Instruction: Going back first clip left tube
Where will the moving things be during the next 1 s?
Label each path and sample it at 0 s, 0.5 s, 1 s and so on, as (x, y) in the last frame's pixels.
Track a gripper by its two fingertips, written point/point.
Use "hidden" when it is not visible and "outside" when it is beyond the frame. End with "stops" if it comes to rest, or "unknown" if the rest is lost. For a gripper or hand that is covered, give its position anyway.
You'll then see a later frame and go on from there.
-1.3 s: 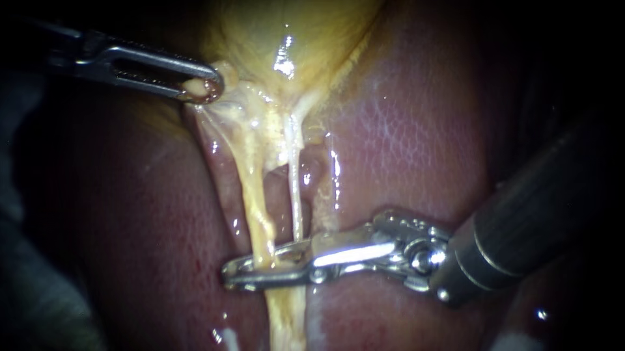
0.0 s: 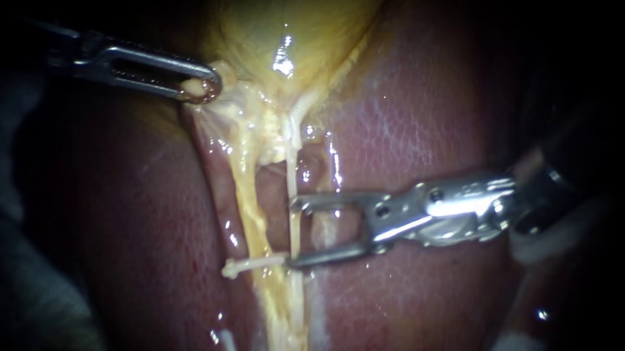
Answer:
white surgical clip: (255, 264) (257, 264) (269, 269)
thick yellow tube: (254, 226) (255, 227) (268, 234)
thin white tube: (294, 214) (296, 215) (307, 221)
left gripper: (221, 81)/(215, 95) (224, 82)/(218, 96) (245, 92)/(238, 105)
right gripper: (292, 204)/(289, 264) (352, 178)/(351, 241) (368, 174)/(368, 238)

